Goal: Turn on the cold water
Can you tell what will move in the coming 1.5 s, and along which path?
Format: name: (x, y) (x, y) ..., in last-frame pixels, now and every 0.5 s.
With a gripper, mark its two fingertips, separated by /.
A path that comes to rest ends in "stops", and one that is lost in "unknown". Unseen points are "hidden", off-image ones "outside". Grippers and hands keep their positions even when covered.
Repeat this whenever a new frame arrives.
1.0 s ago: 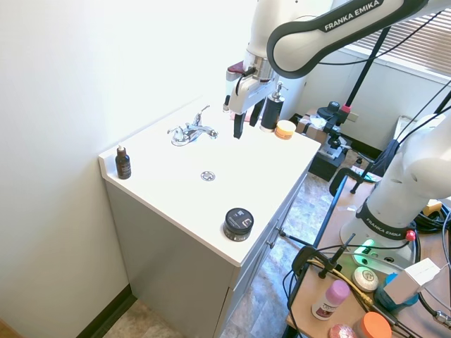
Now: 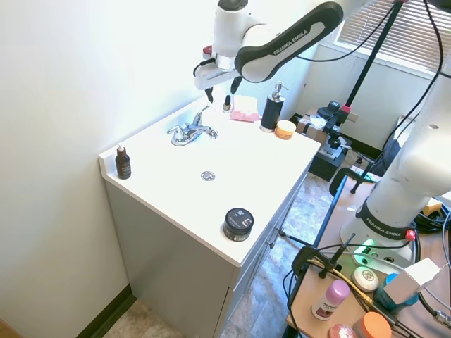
robot gripper: (211, 103)/(233, 94) (206, 107)/(226, 98) (211, 116)/(230, 108) (215, 119)/(236, 111)

